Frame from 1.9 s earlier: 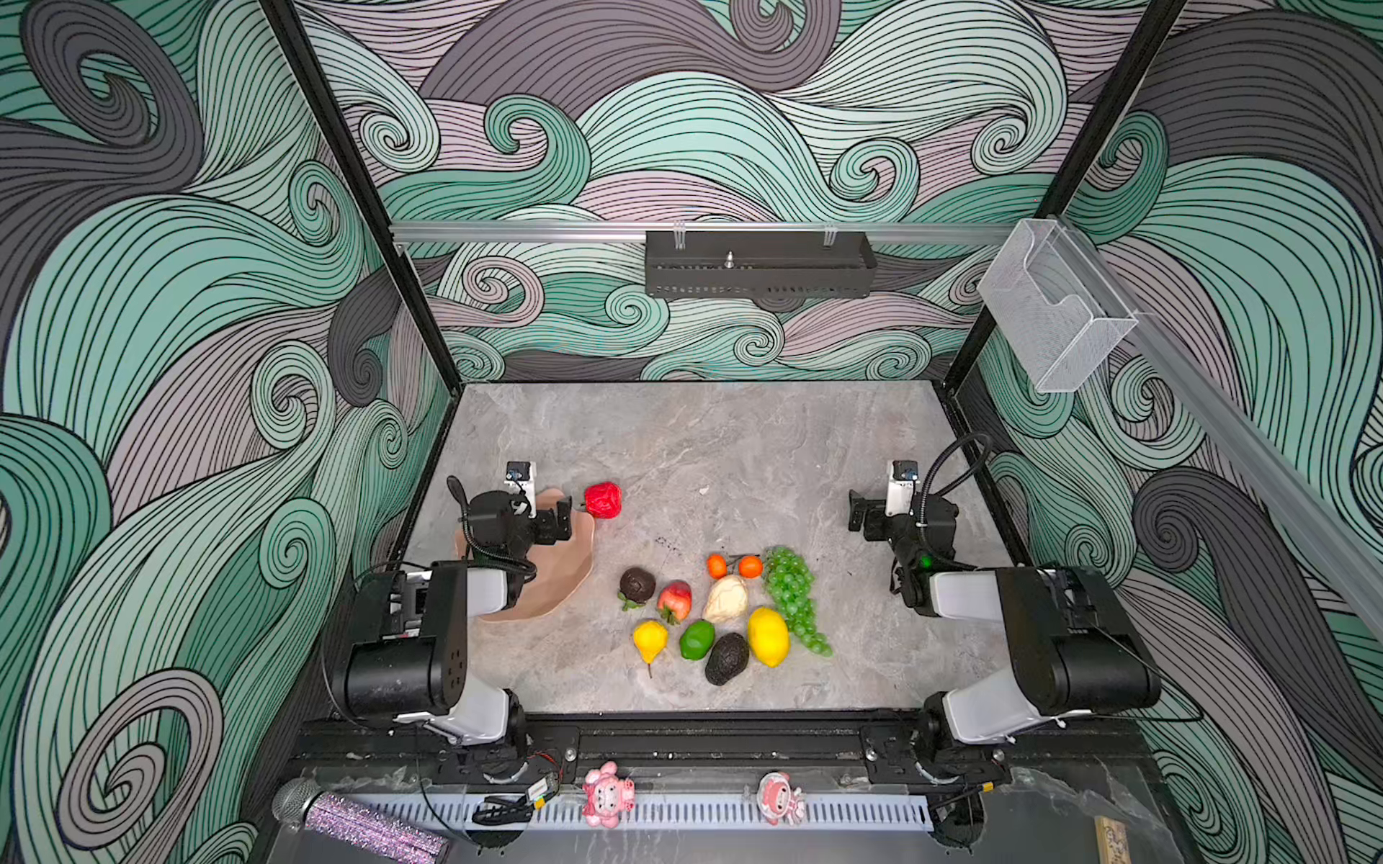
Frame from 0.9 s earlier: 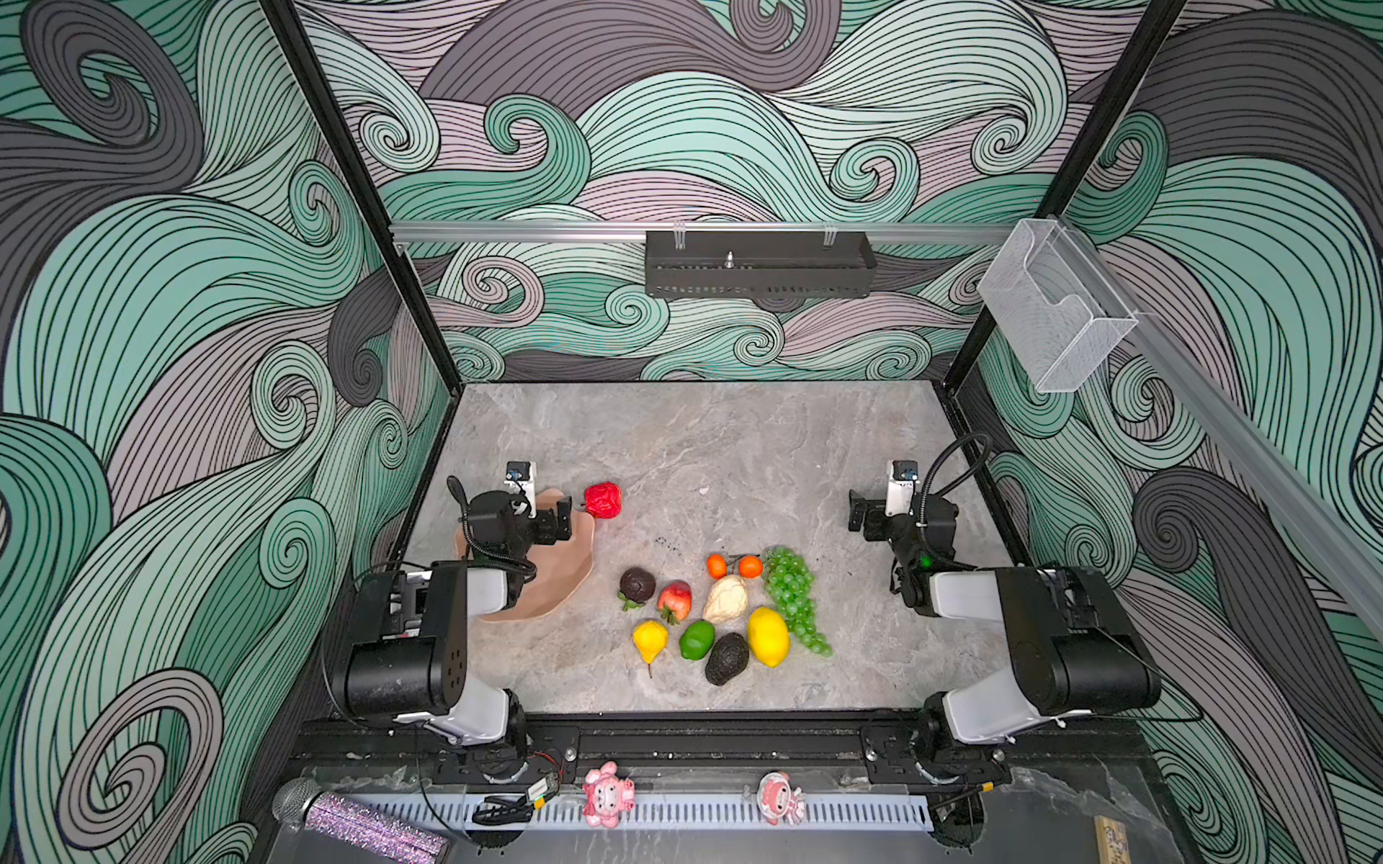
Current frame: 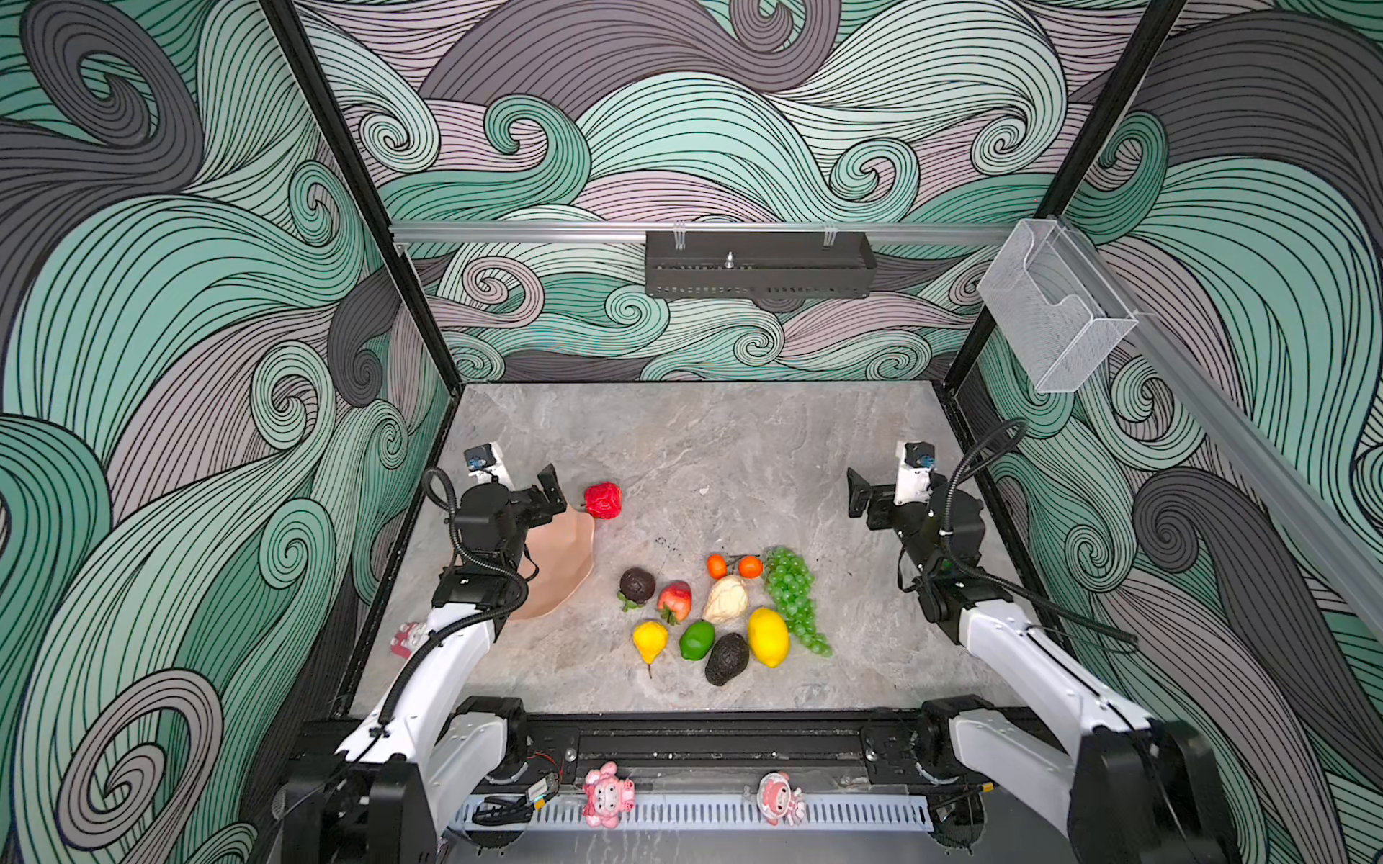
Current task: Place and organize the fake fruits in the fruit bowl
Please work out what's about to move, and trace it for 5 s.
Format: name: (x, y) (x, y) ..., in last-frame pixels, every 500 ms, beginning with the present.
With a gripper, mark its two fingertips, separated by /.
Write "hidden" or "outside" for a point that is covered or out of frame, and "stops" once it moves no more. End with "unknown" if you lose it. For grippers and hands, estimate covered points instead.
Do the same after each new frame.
pink scalloped fruit bowl: (525, 555) (525, 555) (525, 555) (540, 529) (570, 492) (588, 485) (605, 478) (622, 471) (658, 468) (680, 467) (686, 467)
red apple: (603, 501) (603, 501) (603, 501) (614, 495) (655, 490) (666, 497) (678, 503) (689, 510) (702, 526) (713, 536) hidden
robot's left gripper: (495, 484)/(549, 467) (517, 524)/(558, 488) (555, 527)/(594, 495) (563, 497)/(601, 469) (610, 488)/(646, 465) (639, 502)/(677, 483) (649, 495)/(686, 478) (676, 475)/(712, 459) (733, 479)/(771, 469) (720, 484)/(763, 472) (588, 562)/(637, 546)
robot's right gripper: (850, 469)/(905, 465) (861, 492)/(906, 503) (844, 514)/(887, 525) (842, 516)/(884, 526) (840, 519)/(883, 530) (839, 520)/(881, 531) (838, 520)/(881, 531) (839, 520)/(881, 531) (839, 525)/(882, 536) (823, 529)/(867, 537) (734, 539)/(780, 533)

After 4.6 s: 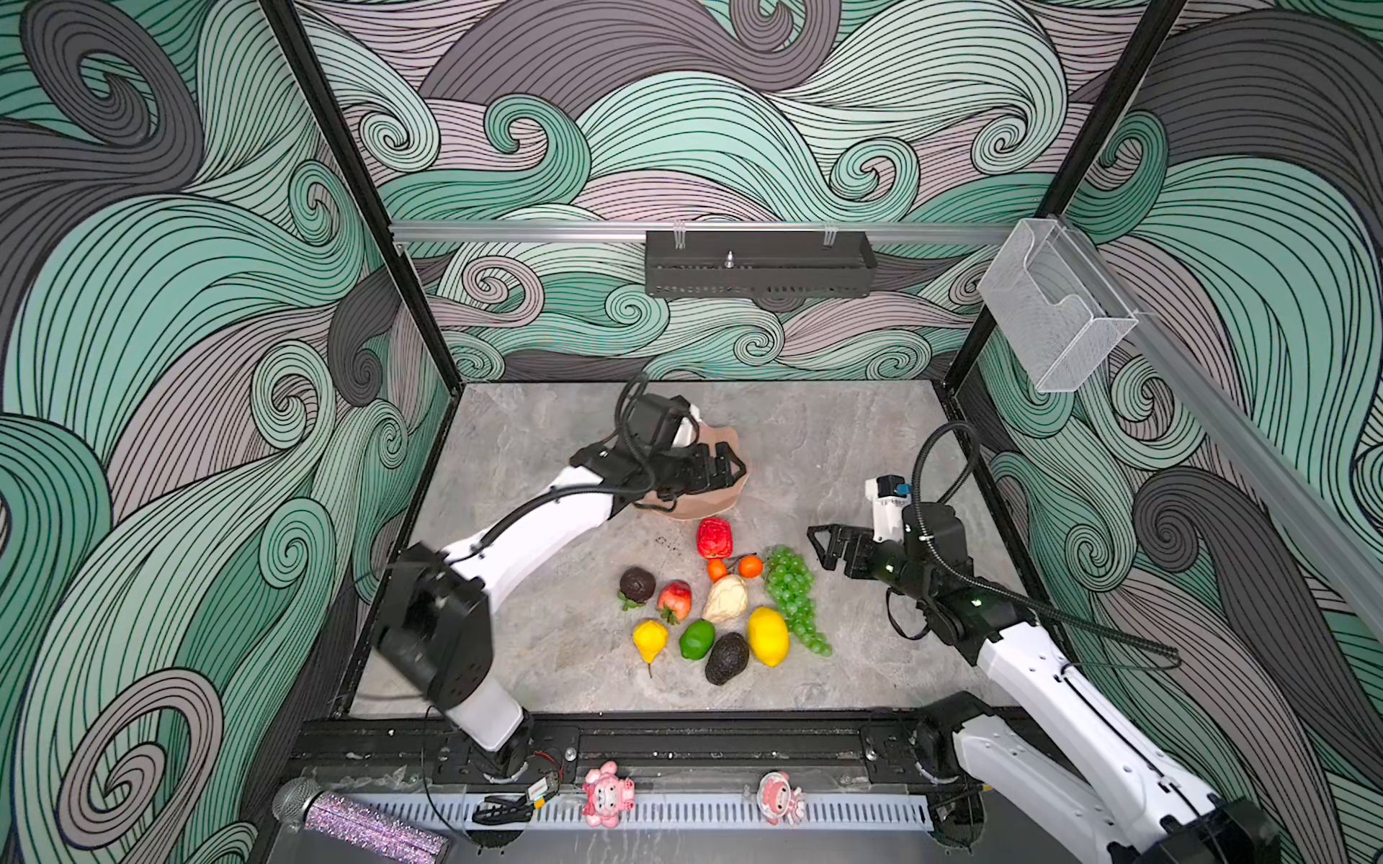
red apple: (715, 538) hidden hidden hidden hidden (718, 531) (710, 534) (698, 528) (687, 510) (676, 491) hidden
robot's left gripper: (699, 482)/(743, 470) (575, 568)/(624, 551) (565, 564)/(614, 547) (577, 567)/(627, 551) (591, 553)/(639, 535) (637, 544)/(680, 528) (668, 549)/(704, 534) (676, 550)/(705, 537) (682, 546)/(704, 536) (663, 505)/(691, 498) (661, 463)/(691, 461)
robot's right gripper: (808, 532)/(852, 536) (720, 540)/(767, 533) (699, 546)/(745, 539) (696, 543)/(730, 537) (706, 547)/(736, 541) (710, 539)/(738, 529) (693, 560)/(716, 544) (684, 555)/(707, 536) (682, 555)/(706, 535) (707, 551)/(753, 523) (765, 579)/(814, 557)

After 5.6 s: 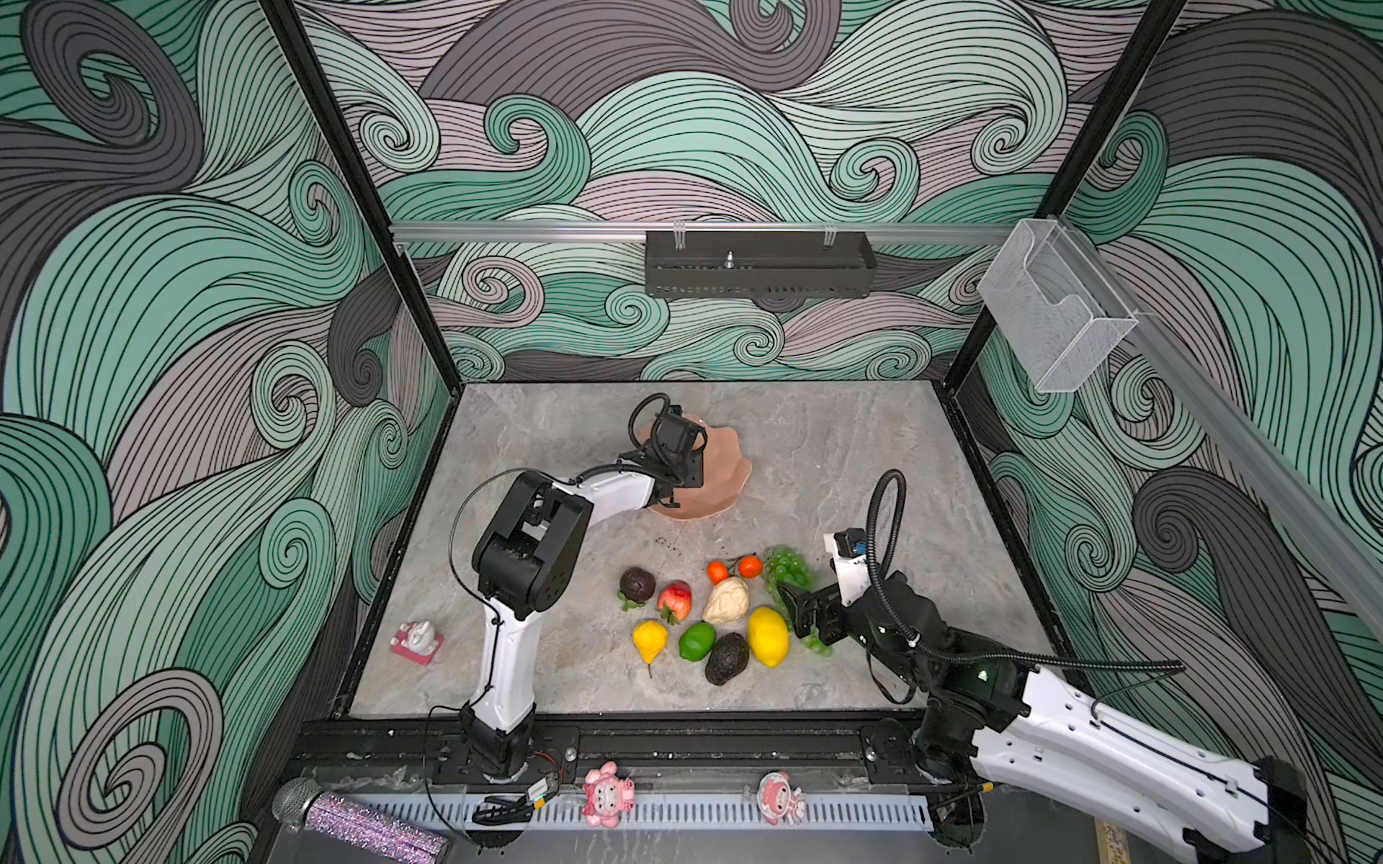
robot's left gripper: (669, 464)/(697, 464) (674, 464)/(702, 464) (667, 473)/(703, 471) (660, 463)/(707, 461) (634, 496)/(684, 491) (592, 557)/(641, 554) (588, 565)/(637, 565) (591, 563)/(641, 566) (593, 563)/(642, 566) (596, 567)/(644, 570) (639, 560)/(679, 572)
robot's right gripper: (778, 585)/(828, 564) (780, 587)/(830, 566) (779, 590)/(829, 569) (779, 594)/(830, 573) (779, 611)/(829, 597) (736, 614)/(784, 602) (713, 601)/(760, 596) (708, 592)/(754, 595) (709, 592)/(748, 595) (709, 580)/(742, 583) (731, 554)/(761, 565)

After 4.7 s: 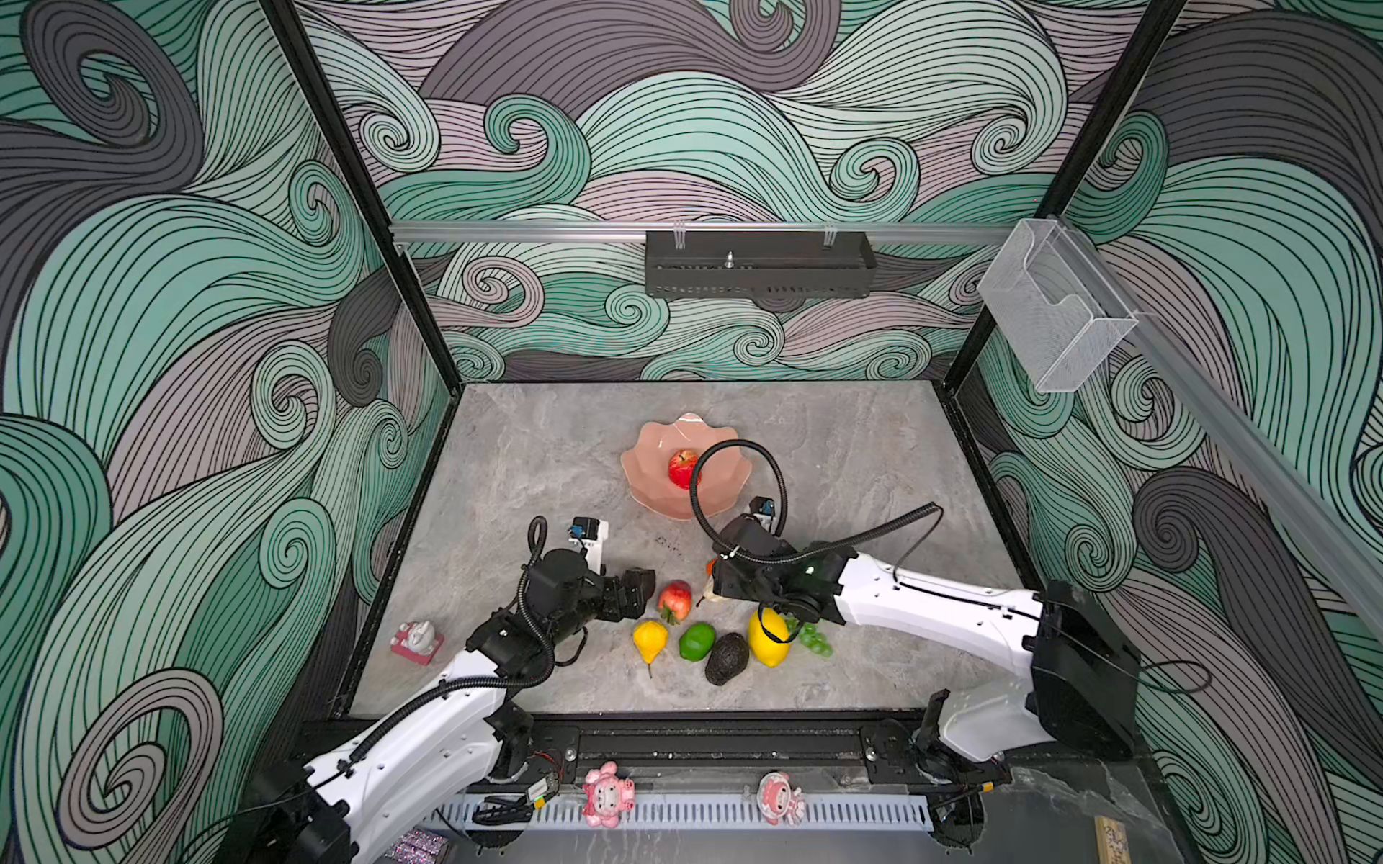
beige pear: (730, 581) (730, 571) (731, 564) (732, 563) (728, 561) (725, 556) (699, 513) hidden hidden (691, 490) (690, 488)
robot's left gripper: (607, 570)/(654, 575) (664, 556)/(699, 574) (705, 546)/(735, 570) (715, 547)/(741, 569) (716, 551)/(737, 571) (715, 552)/(735, 570) (685, 510)/(711, 521) (667, 469)/(692, 473) (682, 489)/(706, 492) stops
robot's right gripper: (715, 569)/(749, 574) (729, 545)/(755, 560) (722, 545)/(742, 565) (726, 544)/(745, 565) (721, 543)/(738, 563) (717, 541)/(742, 566) (787, 533)/(826, 555) (808, 569)/(856, 582) (810, 580)/(858, 593) stops

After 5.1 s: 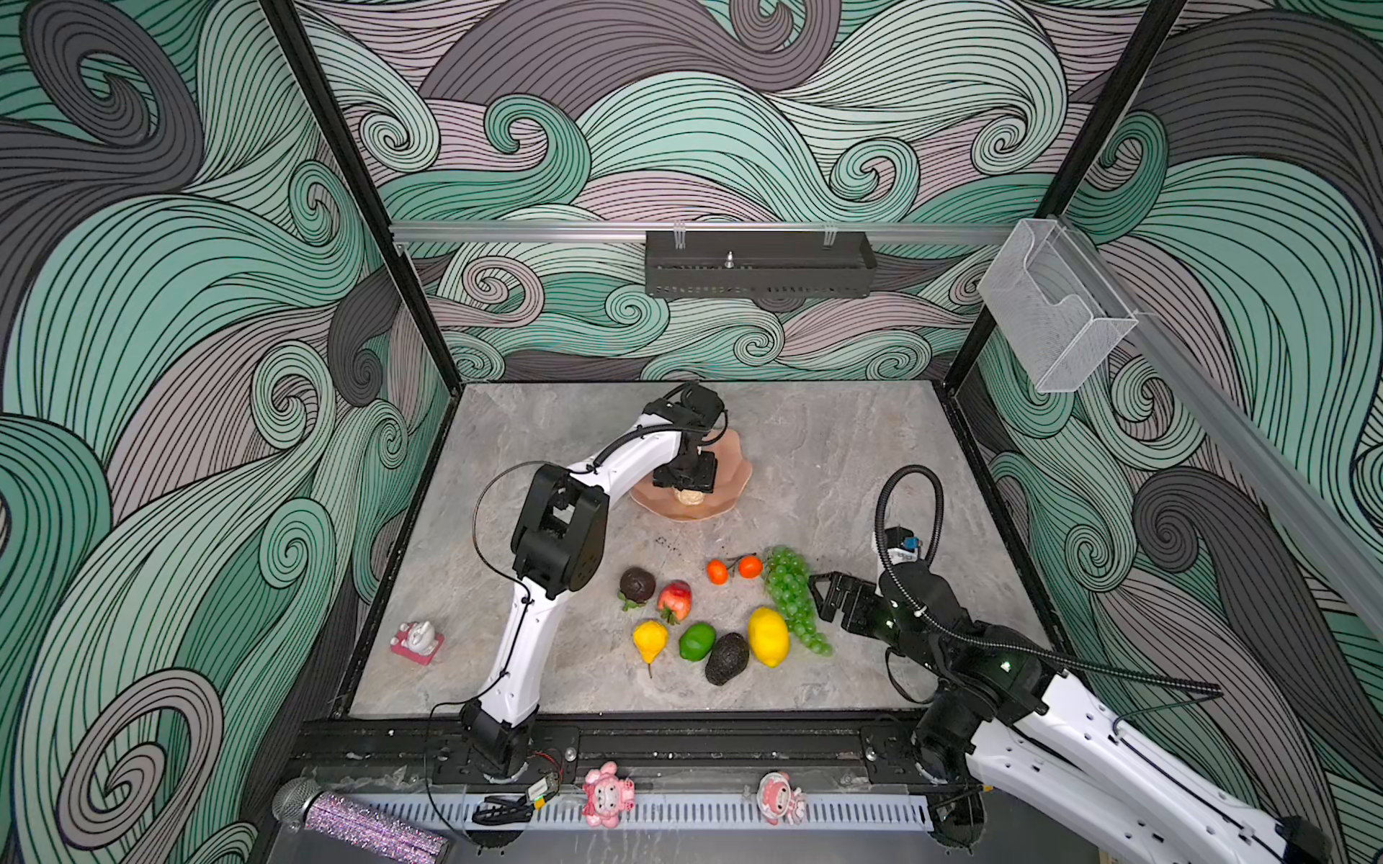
yellow lemon: (767, 635) (767, 635) (767, 635) (767, 635) (767, 635) (767, 635) (767, 635) (753, 600) (730, 573) (717, 566) (715, 559)
robot's left gripper: (671, 484)/(705, 487) (670, 484)/(708, 487) (661, 487)/(710, 491) (628, 507)/(680, 506) (582, 562)/(633, 558) (581, 556)/(631, 553) (581, 557)/(631, 556) (601, 566)/(649, 562) (665, 554)/(703, 549) (699, 565)/(724, 563) (702, 557)/(723, 556)
robot's right gripper: (810, 581)/(857, 594) (809, 583)/(857, 596) (806, 585)/(855, 598) (779, 606)/(829, 608) (754, 637)/(796, 633) (750, 635)/(789, 631) (751, 636)/(783, 633) (751, 611)/(782, 606) (718, 581)/(746, 569) (704, 580)/(730, 567) (704, 579)/(741, 562)

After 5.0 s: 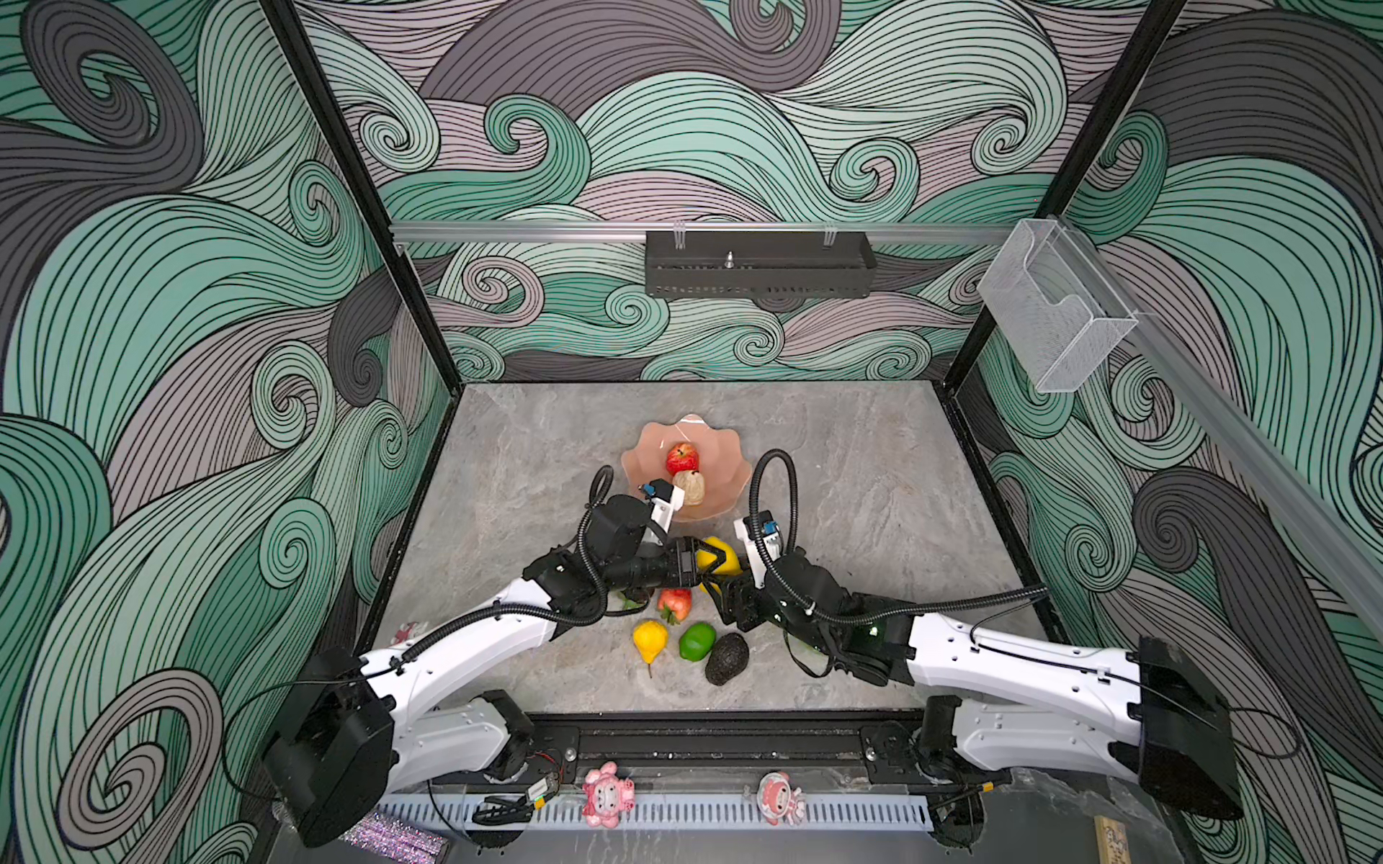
yellow lemon: (718, 564) (675, 499) (652, 469) stops
robot's left gripper: (703, 559)/(723, 558) (657, 490)/(685, 490) (630, 458)/(656, 453) (636, 470)/(660, 461) (636, 476)/(660, 465) (637, 480)/(666, 465) (634, 481)/(670, 463) (611, 479)/(652, 458) (565, 557)/(610, 540) stops
robot's right gripper: (704, 578)/(738, 563) (767, 581)/(818, 568) (801, 603)/(853, 595) (805, 610)/(856, 602) (805, 612)/(856, 606) (804, 613)/(855, 607) (803, 614)/(854, 608) (784, 627)/(832, 624) (736, 649)/(784, 642) (709, 655)/(758, 649) (717, 653)/(756, 652)

